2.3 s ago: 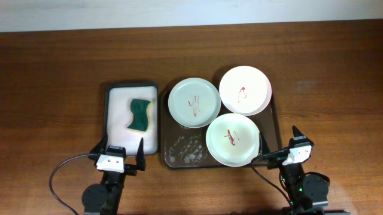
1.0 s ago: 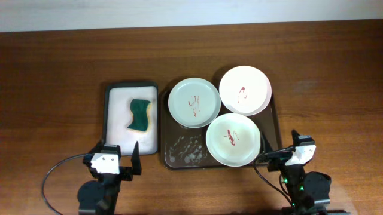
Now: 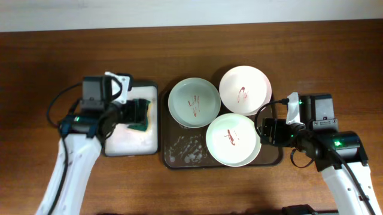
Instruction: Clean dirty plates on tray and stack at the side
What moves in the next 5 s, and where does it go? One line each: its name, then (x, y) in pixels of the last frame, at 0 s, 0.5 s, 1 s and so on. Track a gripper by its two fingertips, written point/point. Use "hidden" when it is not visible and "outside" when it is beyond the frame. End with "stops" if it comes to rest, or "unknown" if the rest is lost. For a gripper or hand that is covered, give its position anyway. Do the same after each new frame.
green and yellow sponge: (139, 115) (139, 123) (139, 125) (138, 123) (137, 116) (135, 133) (138, 137) (168, 124) (209, 120) (211, 123) (214, 127)
cream white plate: (233, 140) (233, 140) (231, 139) (228, 138) (226, 138) stops
pale green plate: (194, 103) (194, 103) (193, 102) (191, 100) (189, 99) stops
robot's left gripper: (117, 104)/(146, 106) (138, 116)/(142, 116) (138, 129)/(138, 129) (138, 129)/(138, 129) (135, 105)/(135, 105) (133, 108)/(133, 108) (139, 145)/(139, 145) (163, 115)/(163, 115) (215, 126)/(215, 126) (229, 133)/(229, 133) (212, 131)/(212, 131)
robot's right gripper: (259, 128)/(289, 130) (259, 127)/(289, 129) (252, 127)/(265, 127) (250, 140)/(251, 141) (250, 141)/(251, 141) (250, 140)/(251, 141) (250, 141)/(251, 141) (250, 140)/(251, 141) (248, 138)/(250, 139) stops

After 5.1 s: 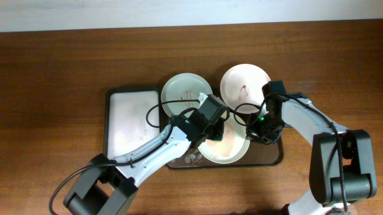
green and yellow sponge: (214, 128) (218, 132) (193, 128) (155, 127) (141, 129) stops
cream white plate: (223, 137) (223, 139) (224, 137) (231, 126) (225, 115) (215, 107) (279, 102) (310, 116) stops
pale green plate: (187, 98) (187, 98) (187, 98) (186, 97) (185, 96) (185, 96) (185, 96) (185, 96) (185, 96) (185, 96) (194, 128)
robot's left gripper: (214, 125)/(214, 125) (224, 126)/(224, 126) (202, 130)/(202, 130) (145, 120)/(145, 120) (140, 129)/(140, 129) stops
robot's right gripper: (247, 139)/(249, 140) (247, 139)/(249, 140) (246, 138)/(252, 141) (248, 137)/(248, 137) (253, 120)/(253, 120) (236, 110)/(236, 110) (304, 113)/(304, 113) (304, 111)/(313, 120) (217, 81)/(231, 77) (206, 99)/(210, 98) (216, 123)/(221, 123)

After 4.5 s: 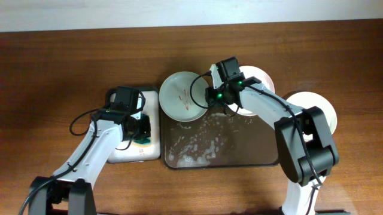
green and yellow sponge: (142, 131) (142, 131) (158, 110) (194, 122) (186, 122) (197, 125) (175, 127) (152, 128) (141, 128) stops
pale green plate: (185, 96) (194, 128) stops
robot's left gripper: (140, 130)/(140, 130) (140, 129)/(140, 129) (154, 112)/(154, 112) (192, 122)/(192, 122) (181, 122)/(181, 122) (196, 124)/(196, 124) (182, 124)/(182, 124) (141, 111)/(141, 111) (126, 131)/(143, 127) (122, 125)/(144, 121) (131, 131)/(139, 130)
robot's right gripper: (206, 99)/(210, 98) (216, 123)/(221, 123) (219, 123)/(219, 123) stops

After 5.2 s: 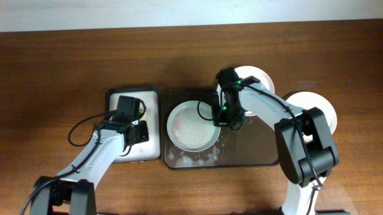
green and yellow sponge: (139, 130) (139, 130) (140, 130) (141, 130) (141, 130) (141, 130) (141, 130) (141, 130) (141, 130) (141, 129) (134, 116)
pale green plate: (193, 126) (201, 115) (209, 103) (217, 90) (307, 97) (312, 104) (311, 109) (310, 115) stops
pale pink plate: (248, 91) (248, 91) (248, 91) (248, 91) (248, 91) (245, 94) (241, 97) (237, 100) (214, 115) (207, 119) (207, 119)
robot's left gripper: (135, 132)/(135, 132) (124, 128)/(148, 124) (124, 126)/(148, 122) (124, 126)/(148, 122) (124, 128)/(148, 124) (124, 128)/(148, 124) (124, 128)/(148, 124) (124, 128)/(148, 124) (125, 126)/(148, 122) (137, 127)/(138, 127) (132, 119)/(132, 119)
robot's right gripper: (219, 126)/(219, 126) (239, 107)/(239, 107) (232, 96)/(232, 96) (238, 93)/(238, 93) (331, 111)/(331, 112) (292, 89)/(305, 97) (269, 86)/(278, 88) (262, 101)/(262, 101) (233, 120)/(233, 120) stops

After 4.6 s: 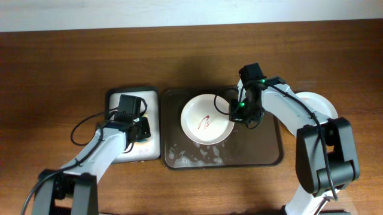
green and yellow sponge: (141, 129) (132, 112) (134, 104) (143, 103) (153, 102) (188, 106) (210, 115) (199, 123) (193, 126) (189, 127) (176, 129)
pale pink plate: (207, 119) (207, 119) (207, 119) (207, 119) (207, 119) (207, 119) (205, 122) (195, 128) (189, 131) (189, 132) (189, 135)
robot's left gripper: (137, 128)/(137, 128) (129, 116)/(129, 116) (123, 103)/(123, 103) (123, 105)/(123, 105) (141, 108)/(141, 108) (196, 108)/(196, 108) (212, 115)/(212, 115) (192, 124)/(192, 124) (192, 124)/(192, 124) (190, 128)/(190, 128) (174, 127)/(174, 127)
robot's right gripper: (233, 120)/(233, 120) (233, 120)/(233, 120) (233, 120)/(233, 120) (233, 120)/(233, 120) (233, 120)/(233, 120) (233, 120)/(233, 120) (234, 121)/(234, 121) (228, 121)/(235, 122) (215, 128)/(222, 128) (214, 129)/(224, 131) (213, 129)/(224, 131)

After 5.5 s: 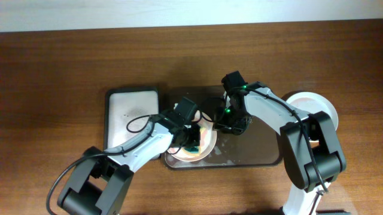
green and yellow sponge: (193, 140) (182, 125) (151, 117) (139, 124) (140, 128) (141, 129) (141, 129) (141, 129) (139, 128) stops
pale pink plate: (190, 136) (189, 131) (194, 130) (213, 120) (221, 110) (217, 100) (260, 101) (315, 106) (309, 116) stops
robot's left gripper: (191, 137)/(191, 137) (172, 126)/(172, 126) (144, 116)/(144, 116) (130, 122)/(131, 122) (138, 127)/(139, 127) (139, 128)/(139, 128) (139, 128)/(139, 128) (139, 128)/(139, 128) (137, 105)/(150, 104) (173, 123)/(173, 123) (157, 124)/(157, 124)
robot's right gripper: (214, 129)/(224, 131) (214, 130)/(224, 132) (220, 130)/(225, 131) (236, 127)/(236, 127) (252, 105)/(252, 105) (234, 97)/(234, 97) (265, 99)/(265, 99) (336, 122)/(336, 122) (302, 115)/(312, 122) (282, 112)/(294, 117) (282, 113)/(294, 118)

